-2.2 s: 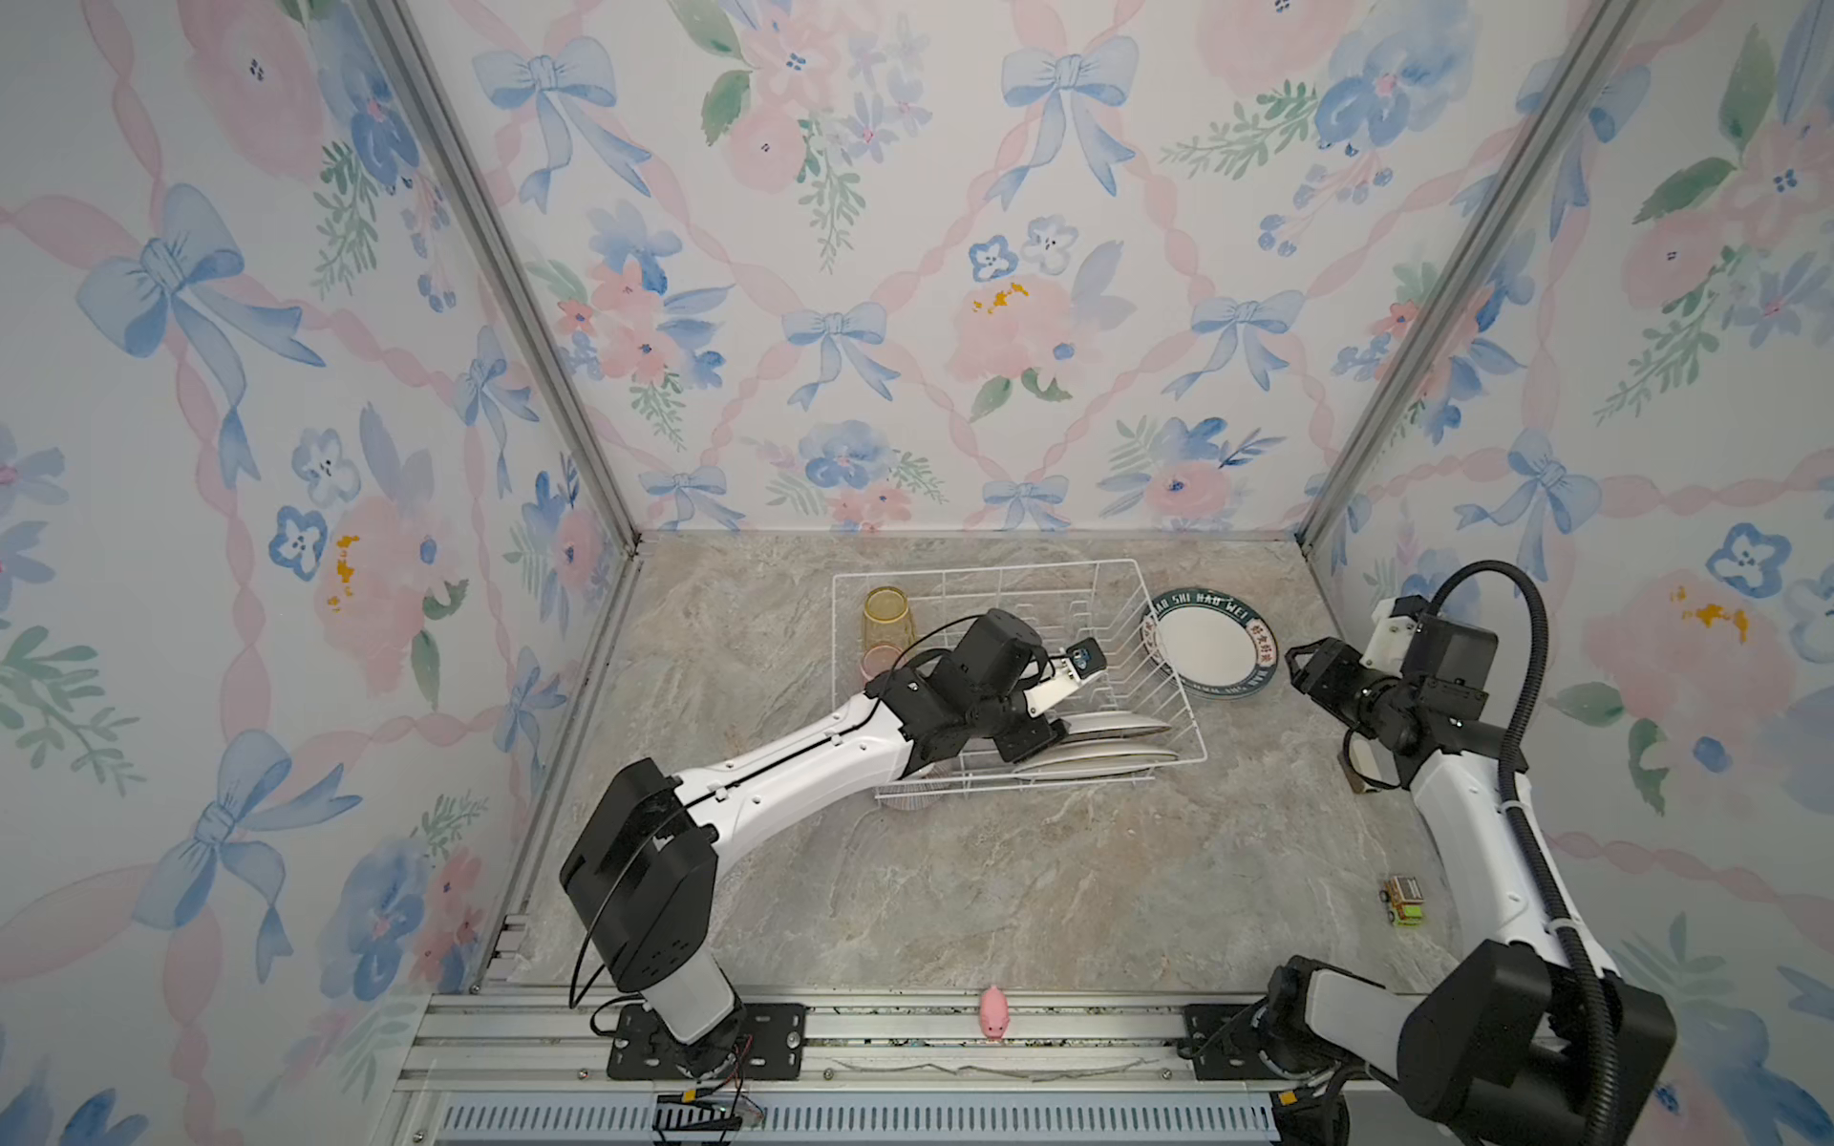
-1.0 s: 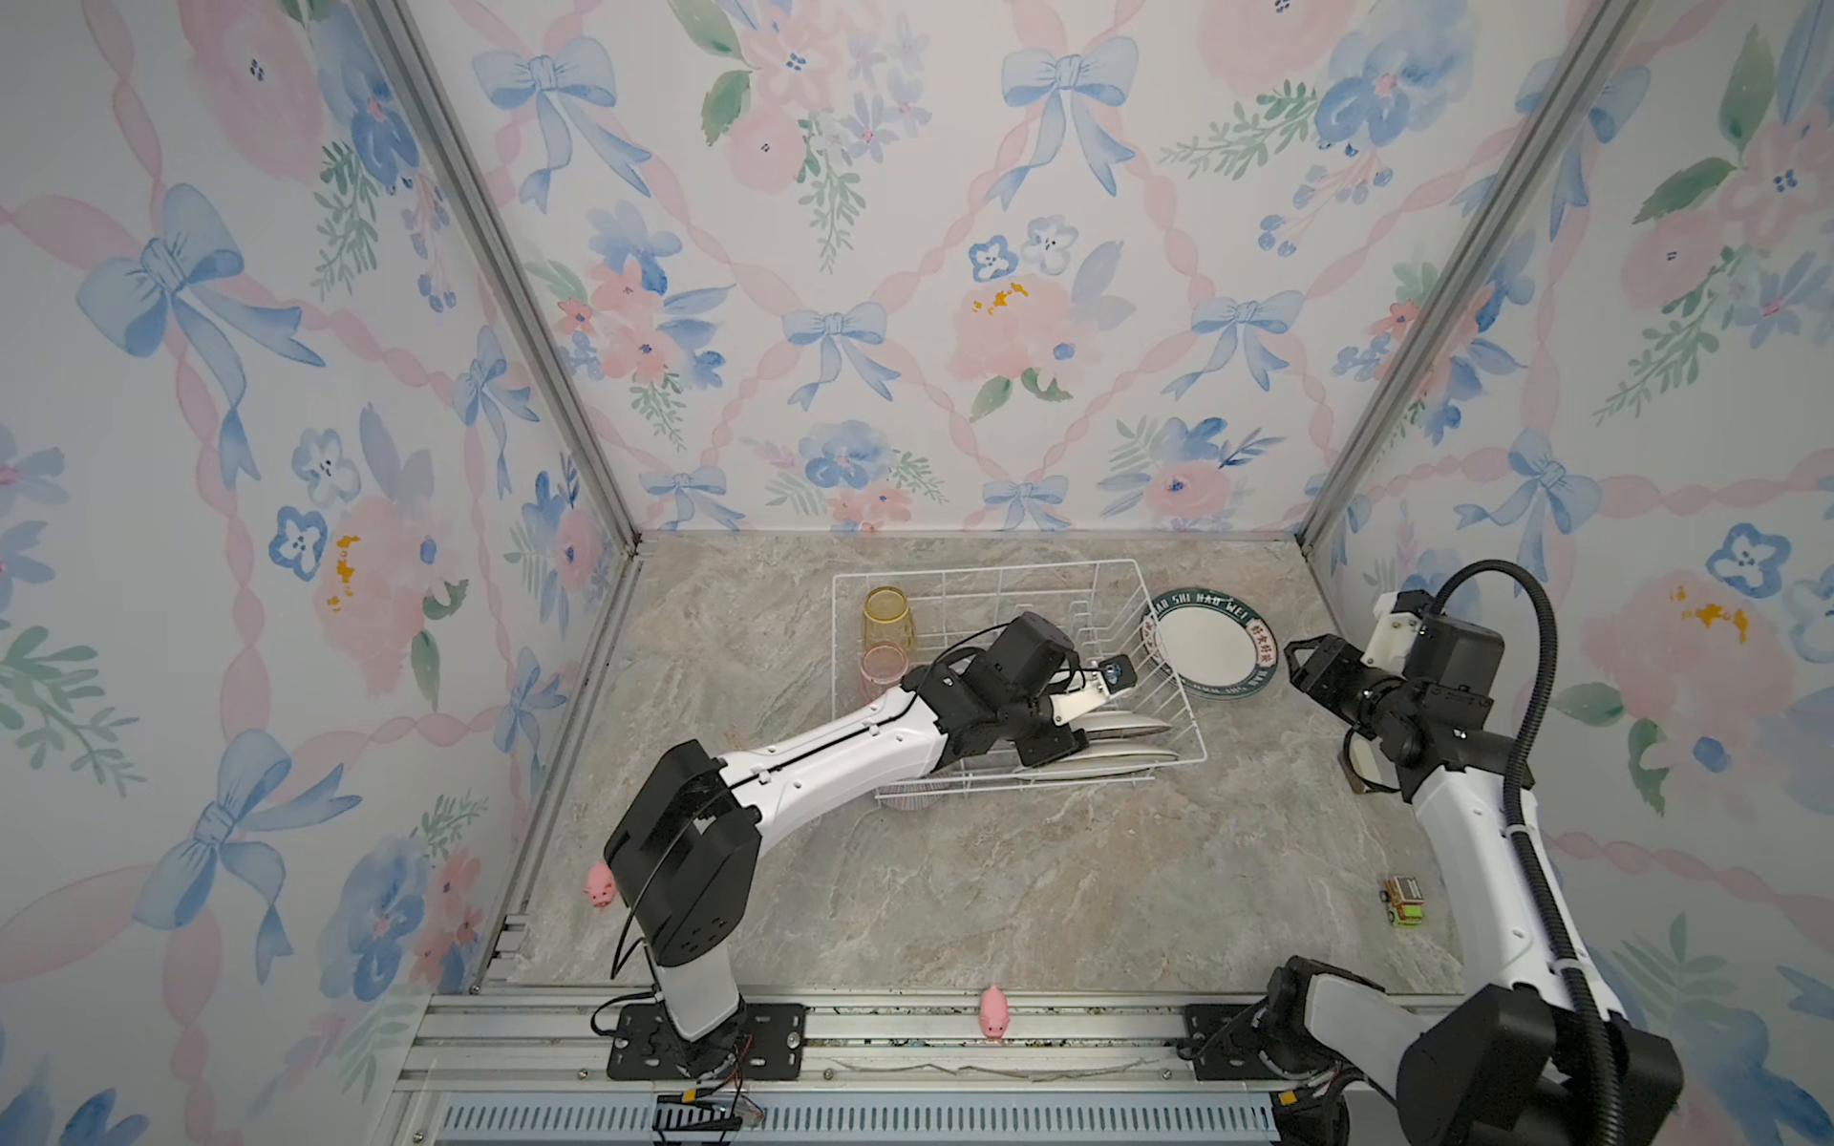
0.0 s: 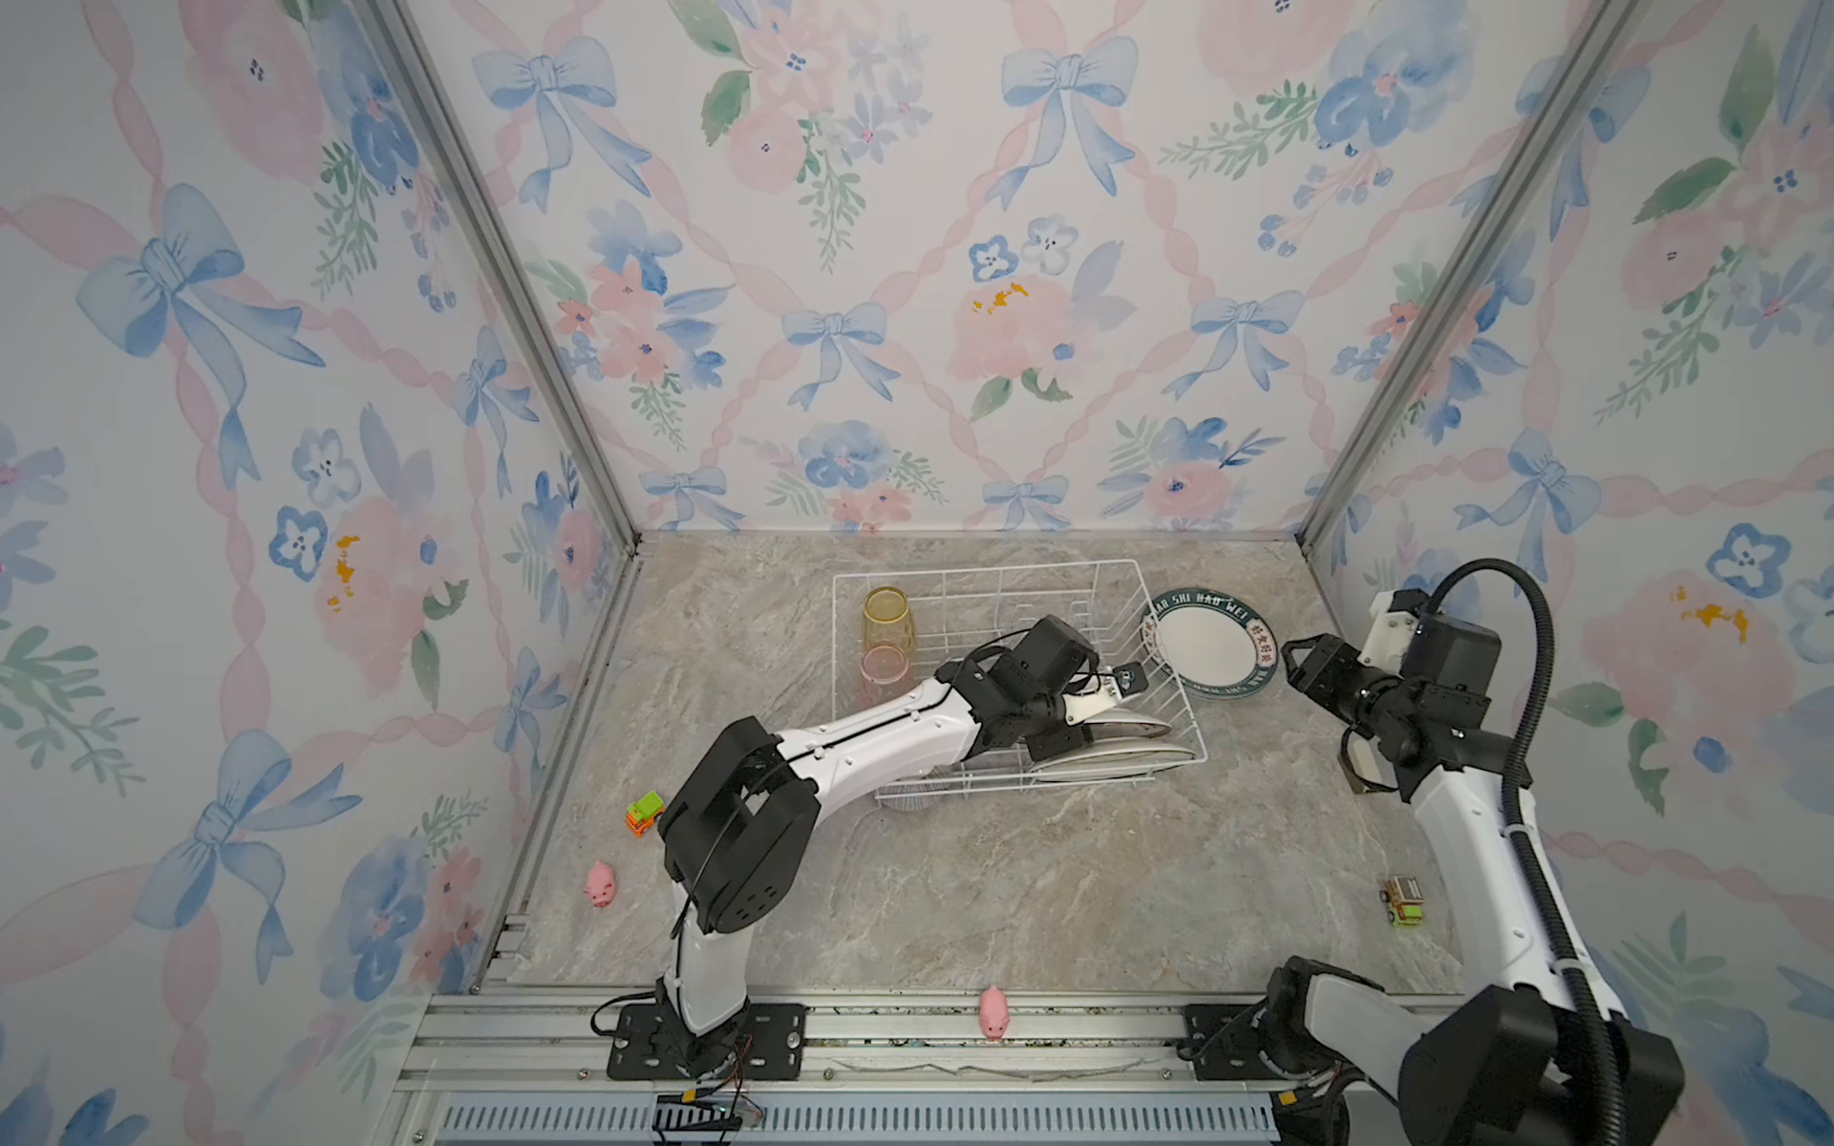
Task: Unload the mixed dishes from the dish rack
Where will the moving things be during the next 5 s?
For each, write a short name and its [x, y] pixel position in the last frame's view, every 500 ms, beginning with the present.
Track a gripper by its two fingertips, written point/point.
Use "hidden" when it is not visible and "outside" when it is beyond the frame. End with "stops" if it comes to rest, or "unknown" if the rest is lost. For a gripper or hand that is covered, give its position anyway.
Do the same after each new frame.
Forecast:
orange sunburst plate: [1086, 728] [1088, 721] [1088, 706] [1098, 671] [1118, 628] [1129, 597] [1139, 566] [1153, 569] [1162, 568] [1152, 579] [1213, 583]
robot's left gripper: [1071, 694]/[1084, 732] [1072, 695]/[1078, 715] [1068, 689]/[1070, 694] [1075, 622]/[1077, 627] [1069, 584]/[1072, 588] [1079, 526]/[1082, 528] [1094, 545]/[1096, 548] [1111, 549]/[1113, 551] [1122, 547]/[1125, 549] [1095, 535]/[1132, 566] [1020, 539]/[1077, 591]
robot's right gripper: [1284, 647]/[1314, 667] [1271, 647]/[1300, 665] [1265, 647]/[1294, 664] [1256, 642]/[1285, 658] [1229, 629]/[1252, 638] [1214, 626]/[1230, 624] [1205, 608]/[1215, 603] [1201, 583]/[1200, 579] [1195, 581]/[1196, 581] [1187, 589]/[1189, 589] [1256, 572]/[1258, 573]

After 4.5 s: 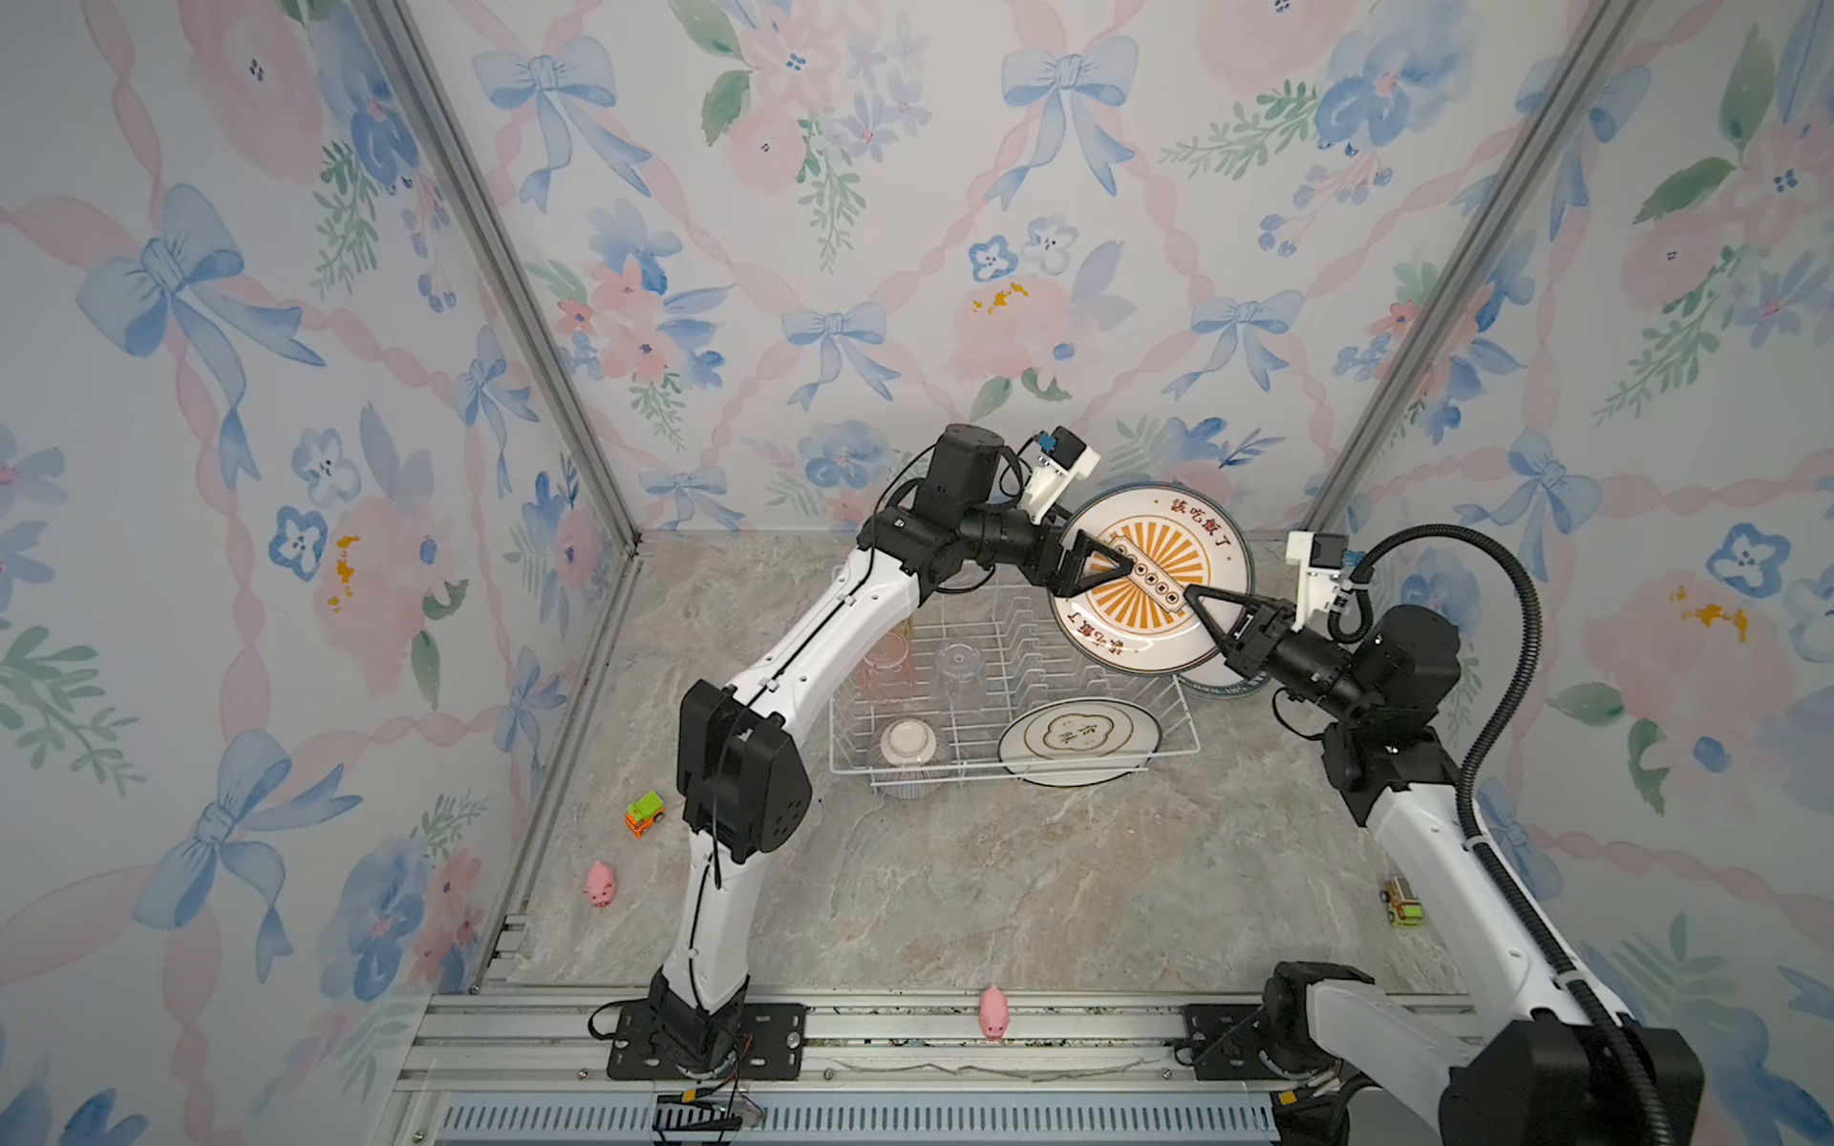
orange sunburst plate: [1152, 579] [1213, 583] [1269, 593] [1244, 616] [1225, 624] [1219, 626] [1220, 638] stops
robot's left gripper: [1095, 535]/[1132, 566] [1020, 539]/[1077, 591] [968, 583]/[1028, 632] [969, 581]/[1031, 631] [970, 581]/[1031, 631] [970, 583]/[1031, 633] [970, 585]/[1030, 636] [971, 589]/[1030, 641] [972, 594]/[1030, 646] [973, 596]/[1030, 649] [984, 615]/[1035, 671]
robot's right gripper: [1187, 589]/[1189, 589] [1256, 572]/[1258, 573] [1295, 610]/[1297, 613] [1266, 646]/[1267, 650] [1244, 635]/[1245, 638] [1235, 635]/[1239, 646] [1234, 657]/[1247, 673] [1232, 666]/[1255, 683] [1234, 671]/[1261, 689] [1242, 686]/[1275, 704] [1249, 681]/[1281, 698]

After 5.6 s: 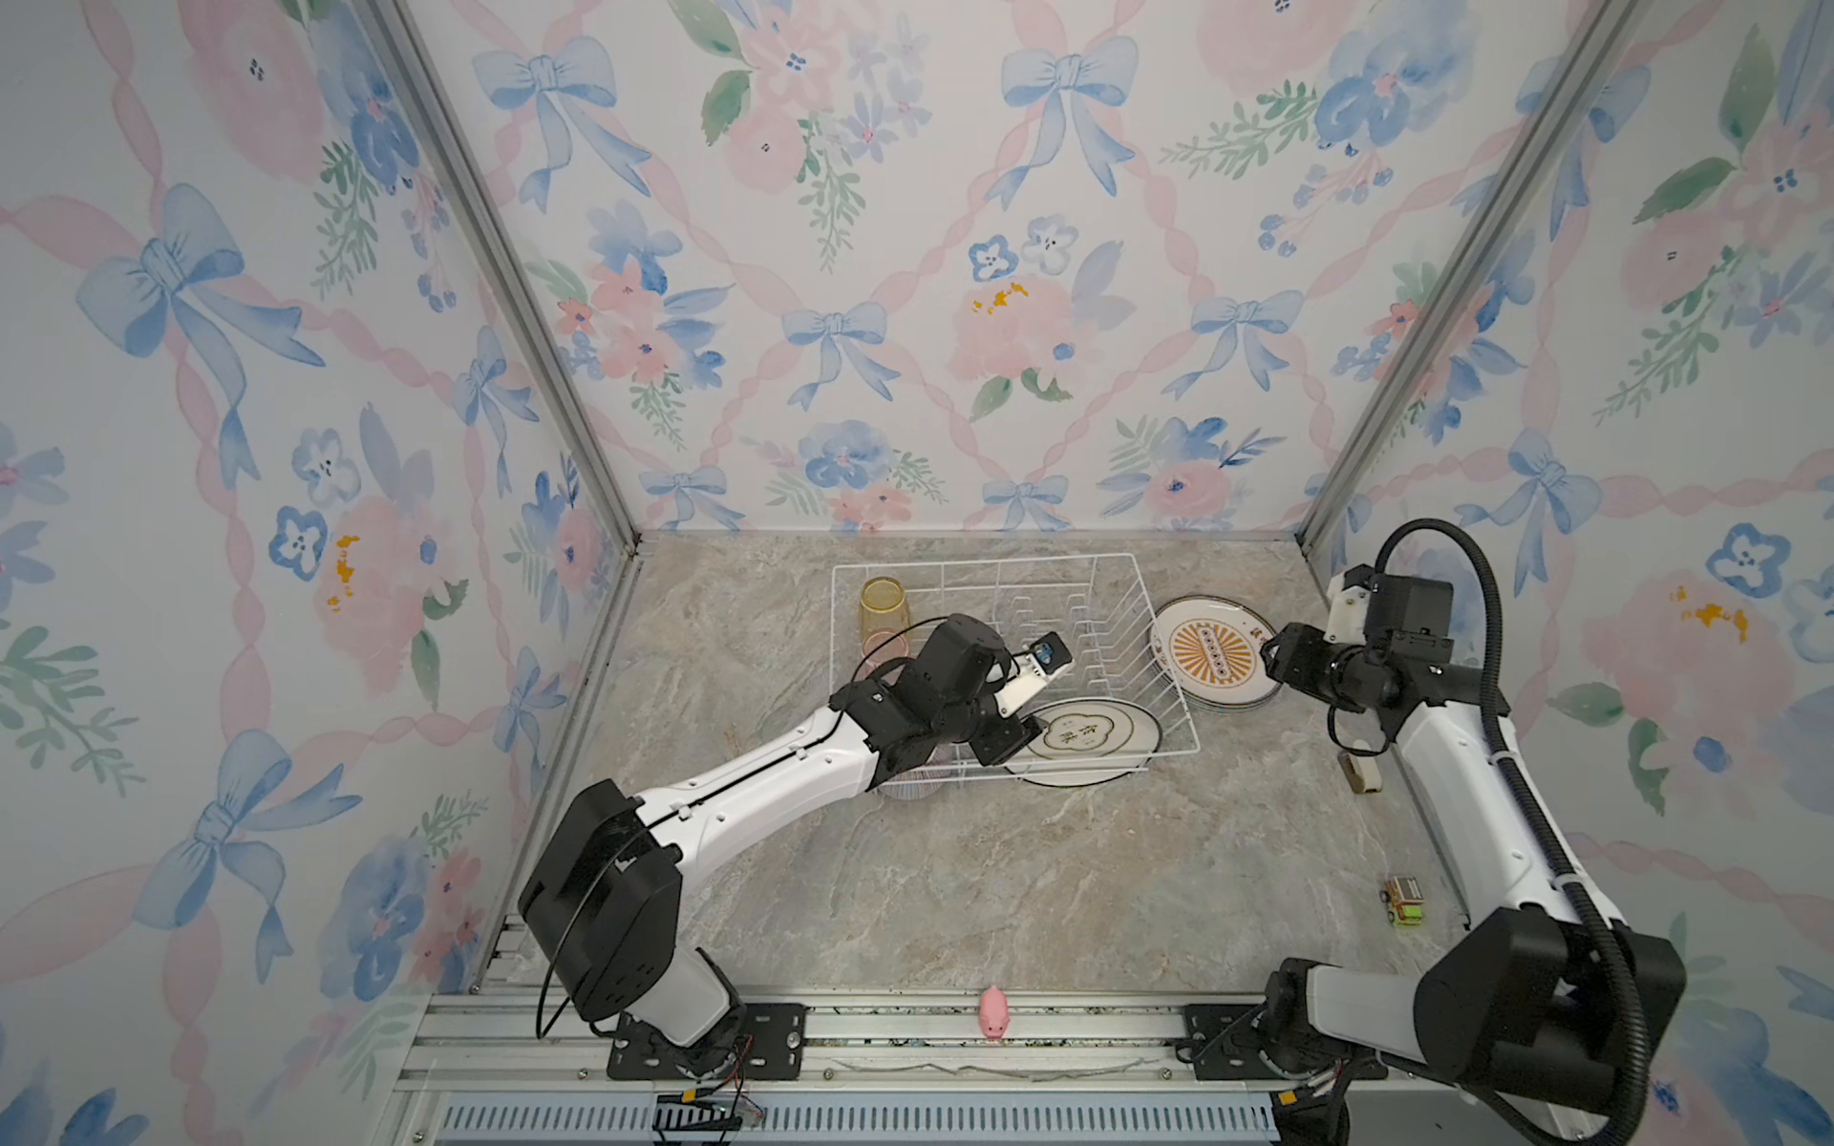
white plate with thin dark rim: [1080, 742] [1080, 742] [1089, 731] [1085, 709] [1091, 678] [1105, 639] [1120, 610] [1141, 610] [1138, 613] [1162, 609] [1208, 600]
robot's left gripper: [1018, 684]/[1044, 726] [1039, 698]/[1051, 718] [1052, 700]/[1054, 703] [1051, 688]/[1053, 690] [1016, 617]/[1018, 619] [1035, 589]/[1037, 590] [1056, 588]/[1058, 589] [1076, 589]/[1077, 590] [1075, 582]/[1092, 595] [1039, 570]/[1088, 603] [986, 563]/[1044, 595]
robot's right gripper: [1262, 650]/[1297, 665] [1261, 654]/[1296, 668] [1261, 654]/[1297, 669] [1258, 654]/[1293, 668] [1234, 637]/[1265, 647] [1191, 644]/[1208, 645] [1172, 638]/[1185, 635] [1170, 625]/[1175, 623] [1168, 625]/[1169, 625] [1185, 624]/[1187, 624] [1219, 617]/[1221, 619]

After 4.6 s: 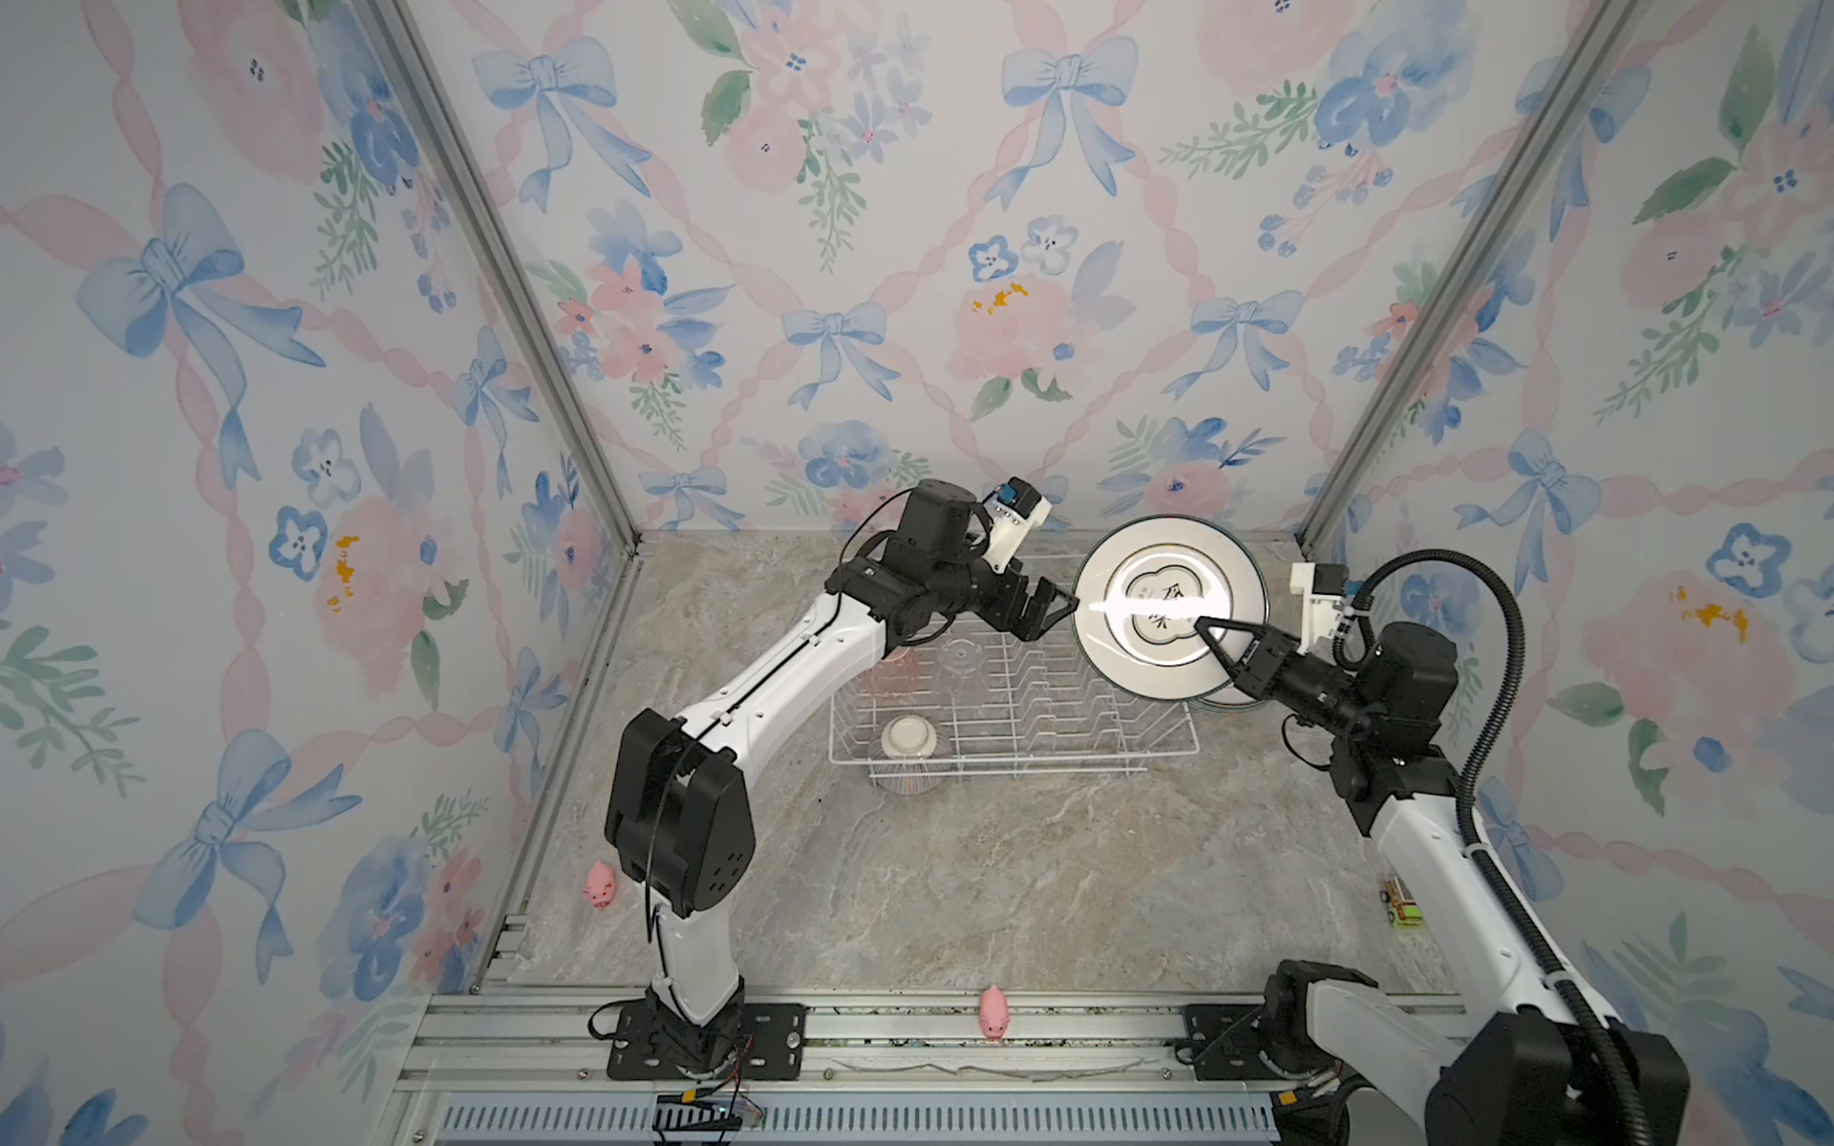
white plate with thin dark rim: [1169, 607] [1222, 598] [1271, 610] [1256, 634] [1230, 638] [1222, 635] stops
robot's left gripper: [1022, 569]/[1075, 603] [974, 573]/[1033, 606] [928, 592]/[996, 629] [915, 598]/[985, 634] [915, 599]/[984, 635] [916, 605]/[984, 641] [913, 605]/[982, 641] [908, 613]/[976, 649] [904, 620]/[972, 655] [914, 632]/[978, 669] [928, 637]/[986, 670]
robot's right gripper: [1200, 621]/[1202, 622] [1239, 616]/[1242, 619] [1301, 626]/[1304, 630] [1272, 662]/[1274, 667] [1247, 658]/[1248, 663] [1238, 647]/[1240, 654] [1234, 663]/[1247, 684] [1238, 681]/[1262, 703] [1230, 685]/[1259, 707] [1254, 675]/[1286, 697] [1250, 647]/[1289, 663]

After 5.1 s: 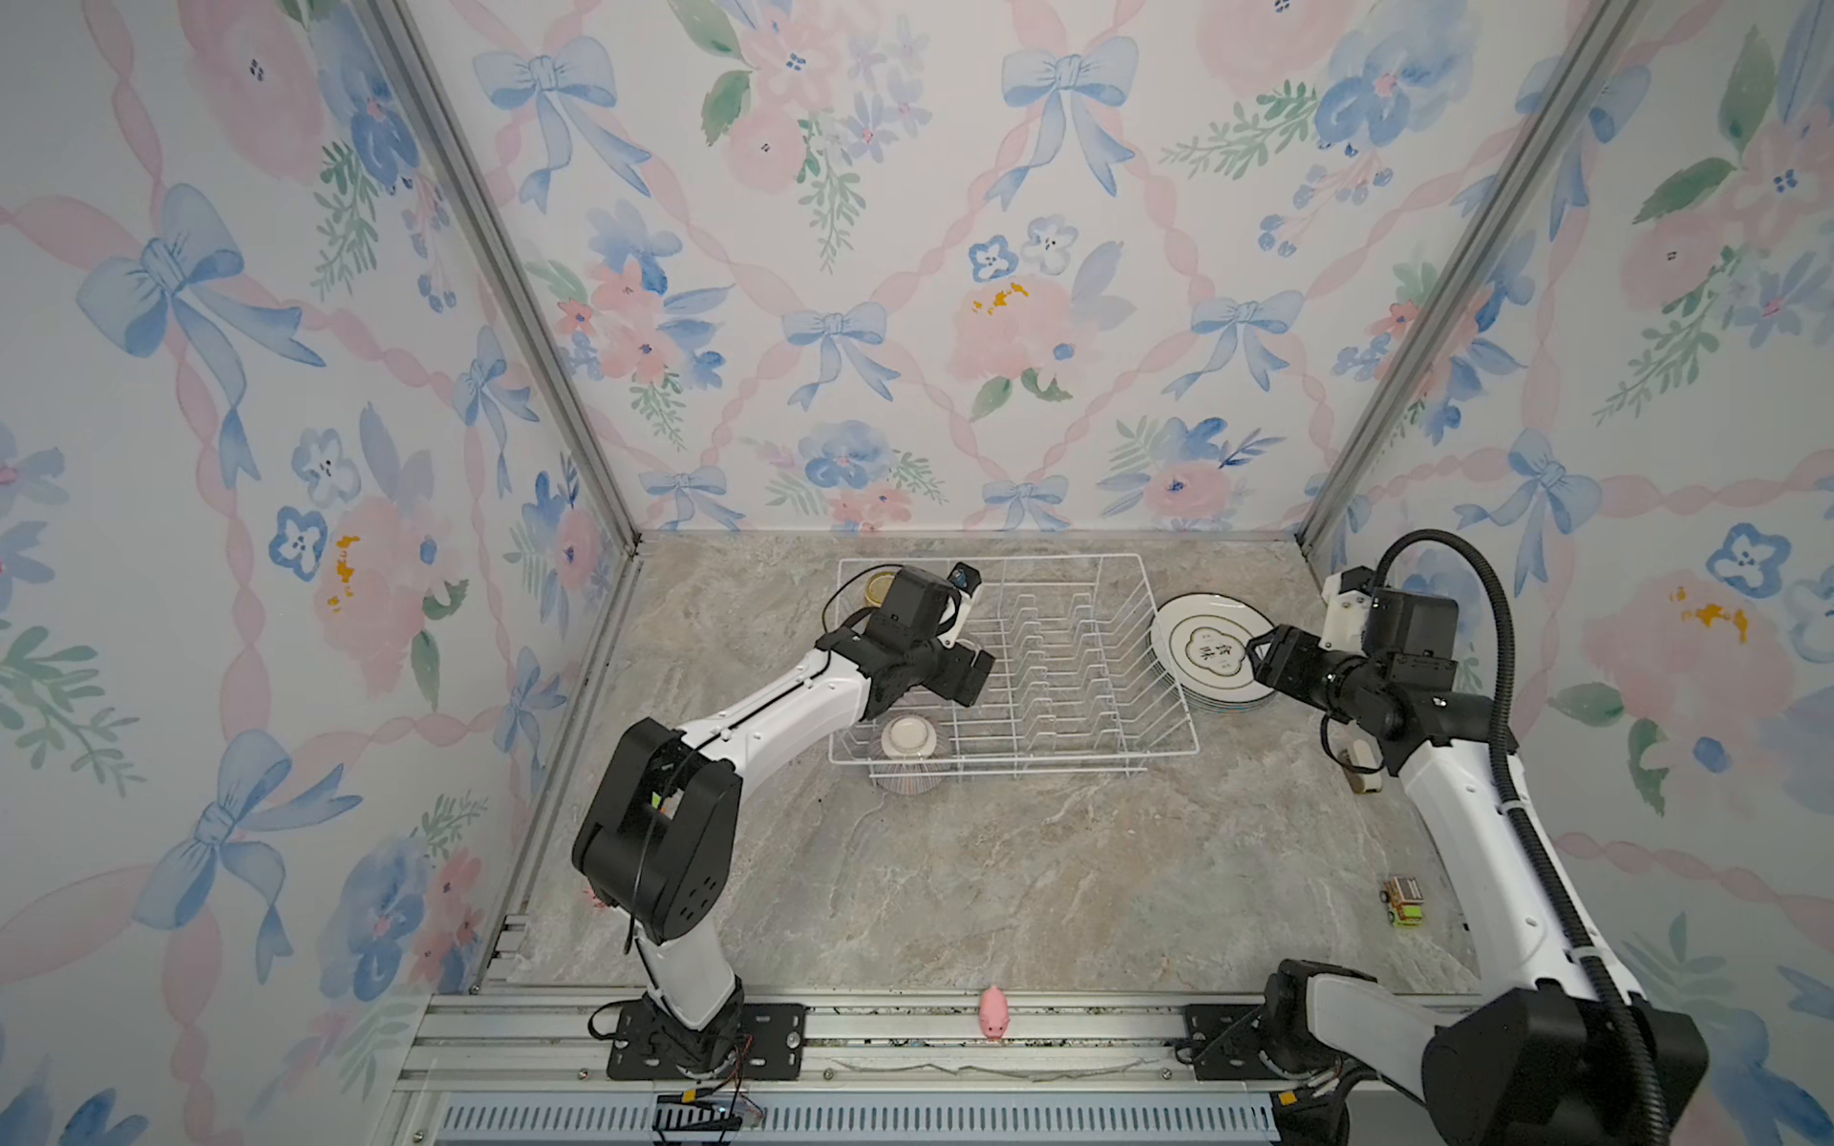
clear glass cup: hidden hidden hidden [974, 668] [981, 650] [995, 619] [1010, 591] [1019, 579] [1028, 570] [1052, 564] [1077, 564]
robot's left gripper: [927, 636]/[986, 669] [939, 646]/[991, 674] [940, 655]/[984, 678] [951, 656]/[988, 675] [955, 638]/[990, 653] [981, 611]/[1011, 623] [998, 581]/[1023, 592] [1007, 577]/[1030, 586] [1013, 573]/[1032, 581] [1015, 570]/[1045, 586] [937, 561]/[999, 583]
robot's right gripper: [1248, 646]/[1288, 662] [1253, 643]/[1294, 660] [1252, 643]/[1293, 659] [1180, 639]/[1214, 649] [1101, 651]/[1110, 654] [1059, 645]/[1062, 651] [1052, 627]/[1048, 634] [1043, 612]/[1039, 617] [1045, 593]/[1043, 594] [1057, 581]/[1057, 581] [1113, 641]/[1115, 640]

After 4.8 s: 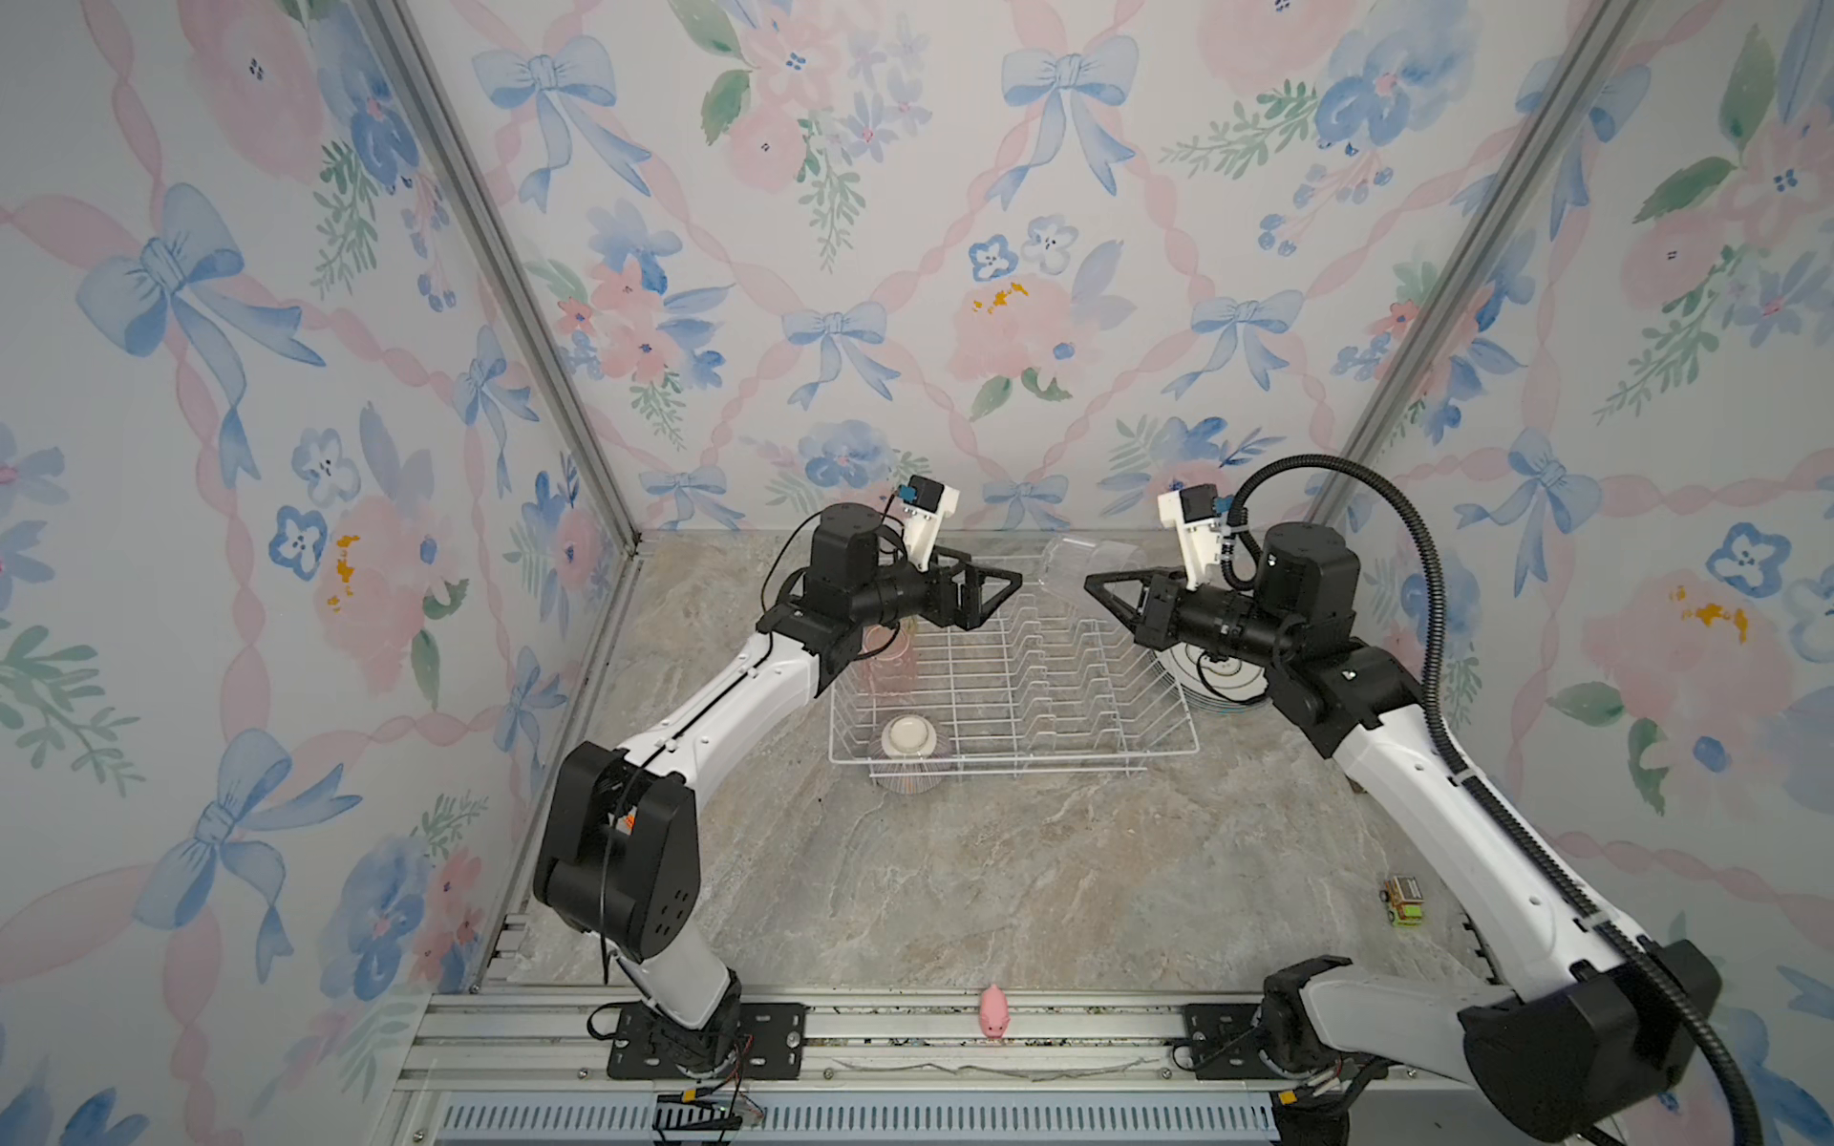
clear glass cup: [1077, 564] hidden hidden hidden hidden hidden [1155, 842] stops
robot's left gripper: [972, 562]/[1018, 581] [900, 596]/[970, 621] [887, 608]/[958, 632] [884, 611]/[955, 636] [883, 613]/[954, 637] [882, 617]/[953, 643] [878, 644]/[948, 672] [864, 652]/[932, 674] [866, 639]/[923, 654] stops
robot's right gripper: [1087, 583]/[1089, 583] [1135, 791]/[1138, 790] [1148, 882]/[1151, 880] [1123, 869]/[1126, 867] [1121, 864]/[1124, 862] [1117, 860]/[1125, 856] [1103, 841]/[1137, 827] [1098, 791]/[1134, 772] [1105, 770]/[1141, 753] stops

